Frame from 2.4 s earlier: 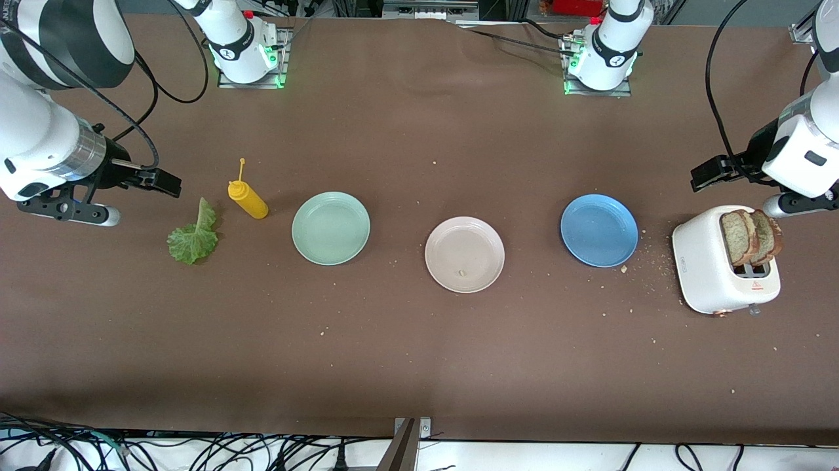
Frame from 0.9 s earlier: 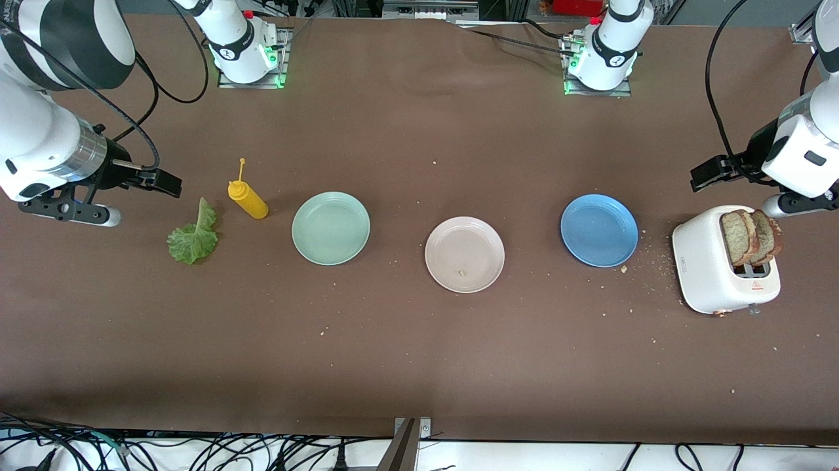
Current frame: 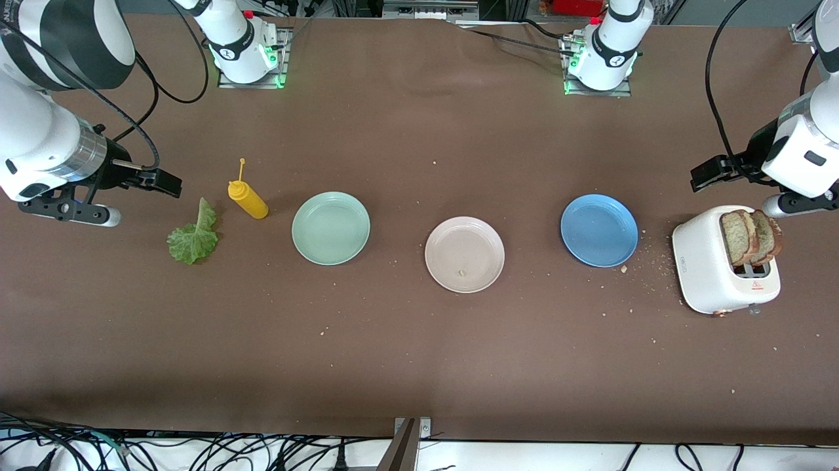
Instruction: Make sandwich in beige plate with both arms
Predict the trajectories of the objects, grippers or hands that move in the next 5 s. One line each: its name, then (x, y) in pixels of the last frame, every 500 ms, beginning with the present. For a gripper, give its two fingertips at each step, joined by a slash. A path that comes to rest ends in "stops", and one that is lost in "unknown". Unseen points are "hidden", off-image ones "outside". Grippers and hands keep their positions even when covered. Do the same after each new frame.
robot's left gripper: (694, 185)/(746, 177) (694, 185)/(746, 177) (694, 185)/(746, 177) (694, 185)/(746, 177) (694, 186)/(746, 178) (695, 187)/(747, 178) (691, 185)/(742, 177) (687, 183)/(739, 175) (682, 182)/(733, 175) (693, 185)/(745, 173) (716, 212)/(766, 202)

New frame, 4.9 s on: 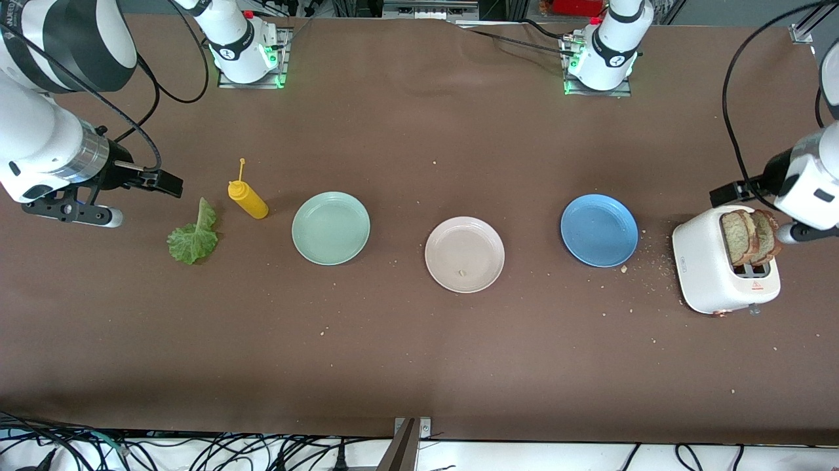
bread slice: (735, 238) (735, 238) (735, 238) (735, 238) (735, 238) (738, 239) (746, 240) (766, 236) (720, 235) (612, 237) (537, 248)
robot's left gripper: (714, 203)/(765, 192) (731, 234)/(778, 227) (733, 243)/(777, 237) (725, 247)/(767, 241) (716, 249)/(755, 243) (731, 240)/(744, 239) (747, 239)/(753, 239) (796, 229)/(800, 228) (751, 229)/(755, 229) (614, 233)/(616, 234) (551, 250)/(552, 251)

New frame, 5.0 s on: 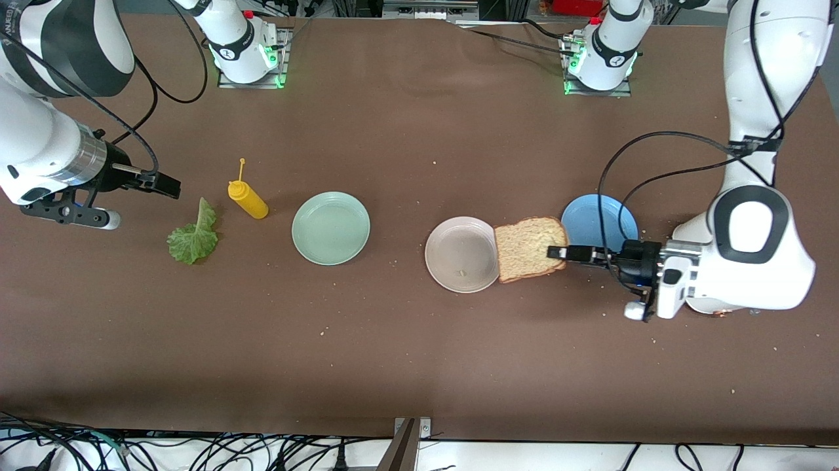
bread slice: (531, 249) (498, 250) (468, 247) (462, 245) (463, 249) stops
robot's left gripper: (546, 250)/(547, 251) (512, 252)/(513, 253) (480, 249)/(481, 249) (472, 246)/(474, 247) (473, 249)/(480, 253) (506, 261)/(522, 270) (592, 282)/(614, 293) (657, 280)/(691, 290) (677, 263)/(719, 269) (695, 246)/(743, 249) (707, 229)/(757, 233)
robot's right gripper: (129, 185)/(175, 194) (129, 186)/(175, 194) (129, 186)/(175, 194) (129, 186)/(174, 194) (128, 186)/(174, 194) (128, 186)/(174, 194) (112, 194)/(159, 195) (106, 208)/(147, 193) (131, 216)/(155, 186) (161, 211)/(173, 176) (185, 210)/(190, 175)

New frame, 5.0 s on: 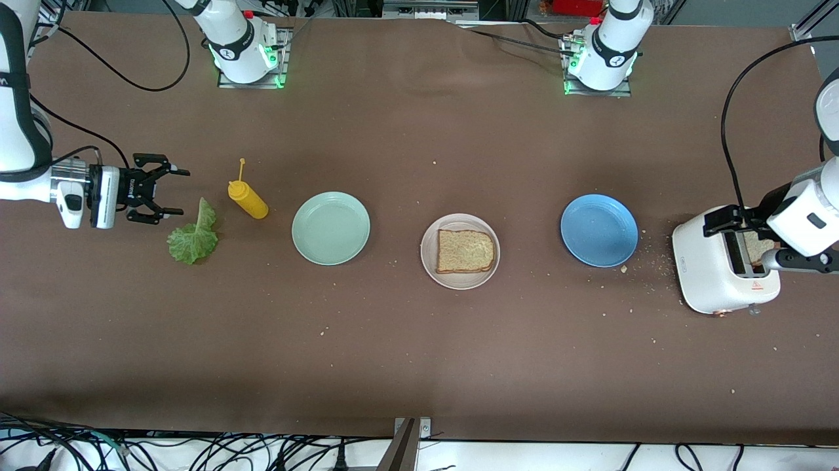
yellow mustard bottle: (248, 199) (248, 199) (248, 199) (248, 199) (248, 199) (251, 206) (262, 224) (275, 235) (309, 238) (341, 236) (360, 232)
robot's left gripper: (706, 231)/(756, 234) (716, 205)/(768, 209) (724, 188)/(777, 192) (727, 188)/(782, 191) (726, 188)/(780, 192) (728, 190)/(783, 193) (725, 191)/(780, 194) stops
robot's right gripper: (183, 210)/(189, 174) (208, 214)/(209, 179) (226, 210)/(224, 176) (237, 212)/(235, 178) (249, 214)/(247, 182) (257, 212)/(257, 201) (264, 228)/(264, 224) (275, 238)/(275, 236) (299, 241)/(300, 239) (337, 237)/(337, 235) (374, 232)/(375, 230)

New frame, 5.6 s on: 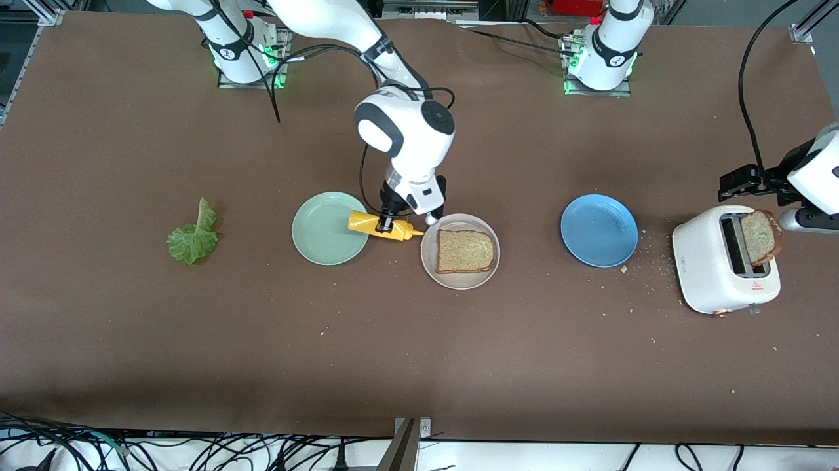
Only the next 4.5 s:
yellow mustard bottle: (383, 226) (391, 228) (399, 229) (374, 239) (340, 249) (296, 252) (248, 236) (226, 204) (241, 200) (248, 200)
robot's right gripper: (378, 230)/(379, 229) (390, 230)/(391, 229) (396, 232)/(396, 231) (386, 242)/(386, 241) (329, 251)/(330, 249) (279, 253)/(280, 251) (242, 236)/(242, 234) (232, 206)/(232, 205) (253, 200)/(253, 198) (251, 206)/(251, 205)

